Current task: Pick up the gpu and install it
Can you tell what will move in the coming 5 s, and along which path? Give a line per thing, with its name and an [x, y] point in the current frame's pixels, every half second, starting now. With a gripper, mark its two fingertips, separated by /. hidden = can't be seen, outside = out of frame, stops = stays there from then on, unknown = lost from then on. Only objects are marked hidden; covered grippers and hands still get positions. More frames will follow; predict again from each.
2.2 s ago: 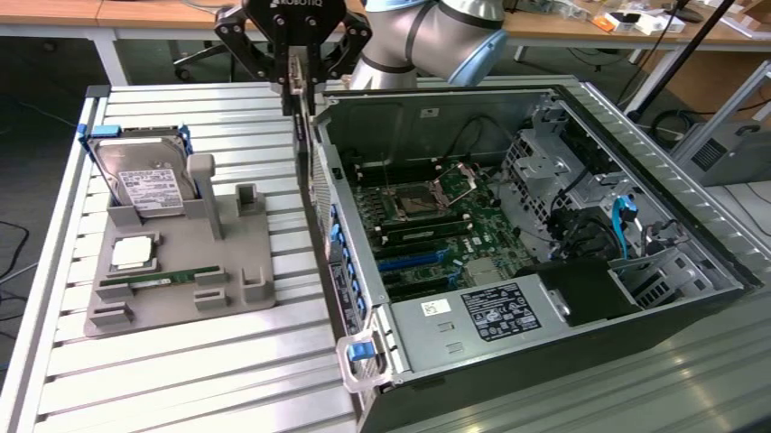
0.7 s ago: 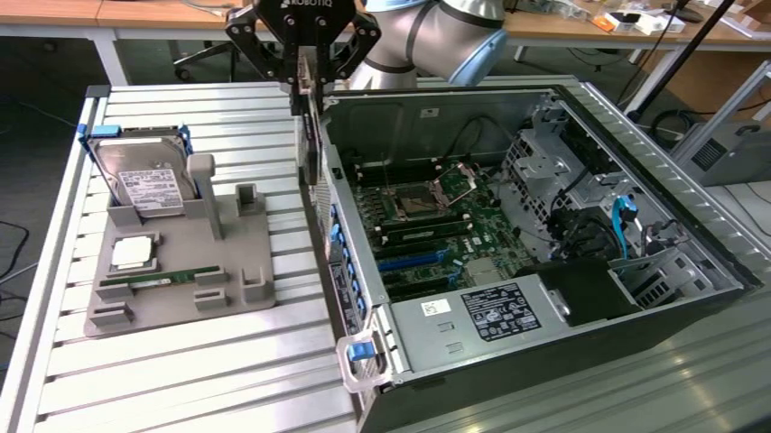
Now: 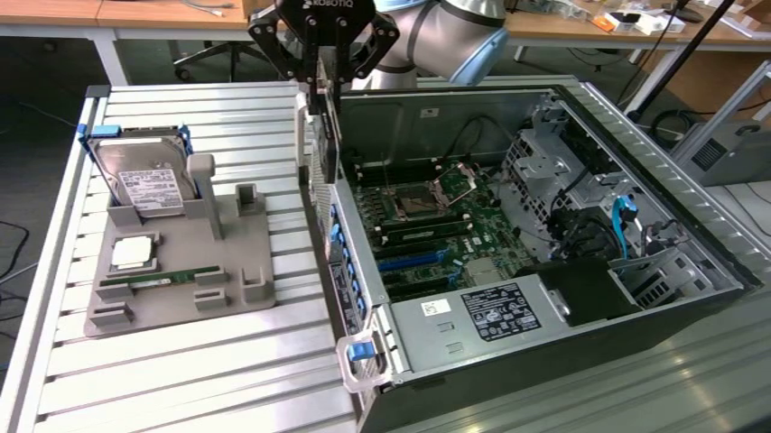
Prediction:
graphics card: [326, 129] [329, 129] [331, 129] [333, 130] [335, 130] [337, 130] [339, 130] [341, 130] [343, 130] stops
gripper: [332, 107]/[316, 108] [334, 107]/[318, 108] [336, 107]/[320, 108] [338, 107]/[322, 107] [340, 107]/[324, 107] [343, 107]/[327, 107] [345, 107]/[329, 107] [346, 107]/[330, 107] [348, 107]/[332, 107] stops

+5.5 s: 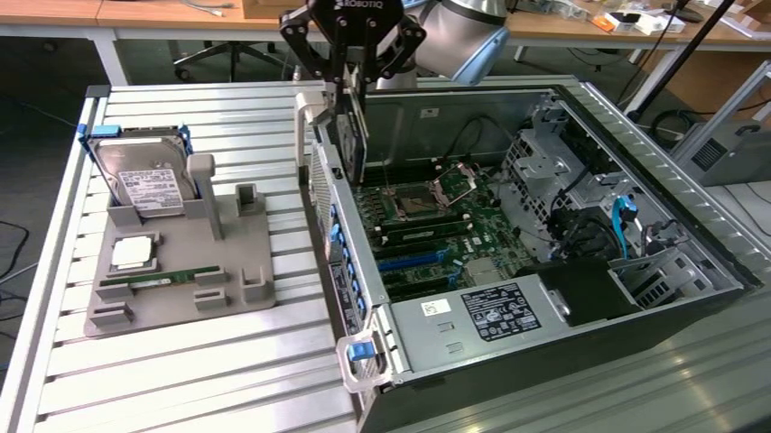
graphics card: [351, 131] [352, 131] [355, 131] [359, 131] [363, 130] [370, 129] [378, 129] [383, 129] [390, 129] [396, 129] [402, 129]
gripper: [356, 107]/[340, 107] [358, 107]/[342, 107] [360, 107]/[345, 107] [363, 107]/[348, 107] [368, 107]/[353, 107] [374, 107]/[359, 107] [382, 107]/[367, 107] [387, 107]/[372, 107] [393, 107]/[378, 107] [399, 107]/[384, 107] [405, 107]/[390, 107]

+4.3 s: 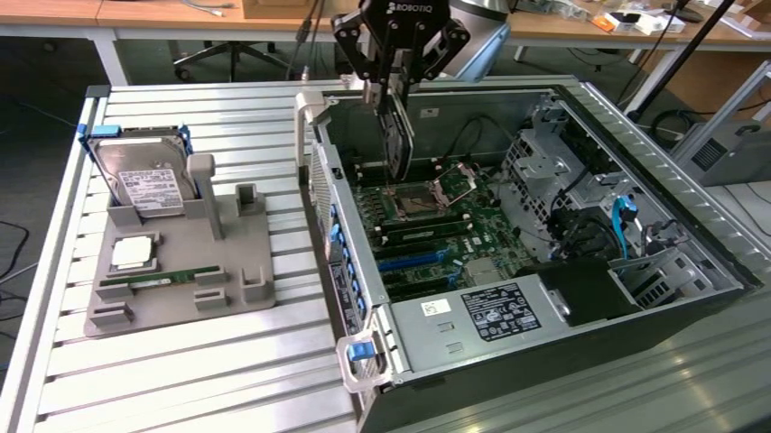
graphics card: [394, 129] [400, 129] [405, 129] [410, 129] [414, 129] [418, 129] [423, 129] [426, 129] [429, 129] stops
gripper: [396, 107]/[382, 107] [402, 107]/[388, 107] [408, 107]/[393, 107] [412, 107]/[397, 107] [416, 107]/[402, 107] [420, 107]/[406, 107] [425, 107]/[411, 107] [430, 107]/[416, 107] stops

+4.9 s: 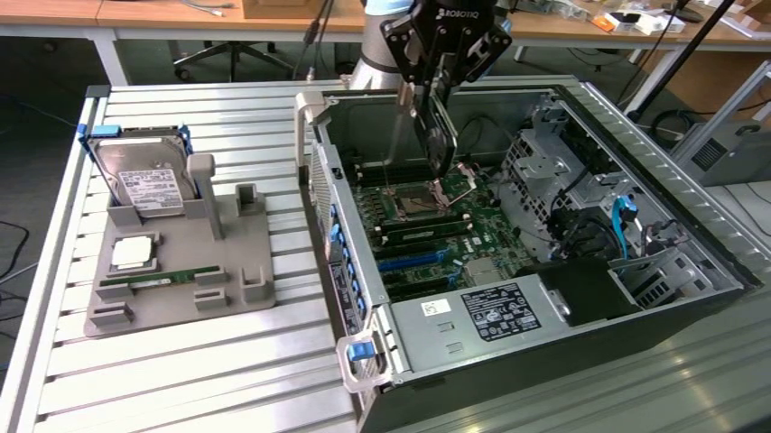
graphics card: [435, 129] [436, 129] [437, 130] [438, 132] [439, 133] [439, 134] [440, 136] [441, 137] stops

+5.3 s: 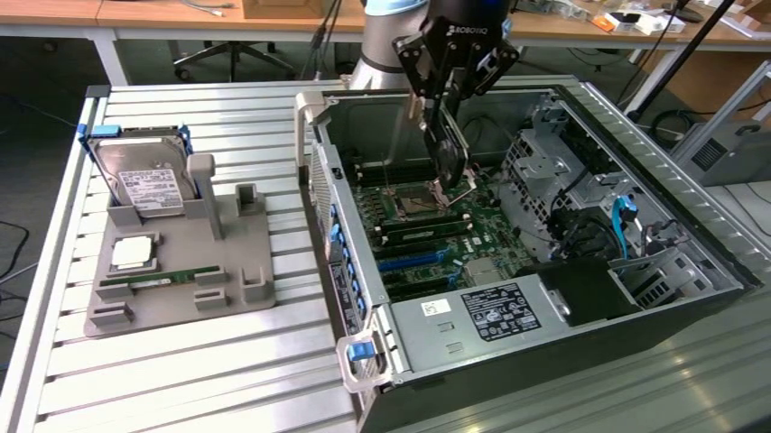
graphics card: [446, 142] [446, 143] [448, 144] [449, 146] [449, 147] [450, 148] [451, 150] [453, 153] [455, 155] stops
gripper: [445, 121]/[432, 121] [446, 122]/[433, 122] [447, 123]/[434, 124] [448, 124]/[435, 125] [449, 125]/[435, 126] [450, 126]/[437, 127] [452, 129]/[438, 129] [453, 131]/[440, 132] [455, 134]/[442, 135] stops

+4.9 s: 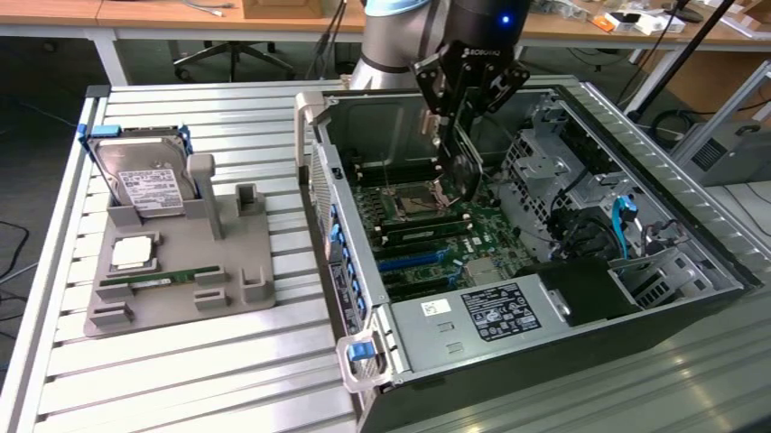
graphics card: [459, 158] [462, 158] [465, 159] [467, 159] [469, 159] [471, 160] [473, 161] stops
gripper: [459, 137]/[446, 137] [462, 138]/[449, 139] [464, 139]/[451, 140] [466, 140]/[454, 141] [468, 141]/[456, 142] [471, 142]/[458, 143] stops

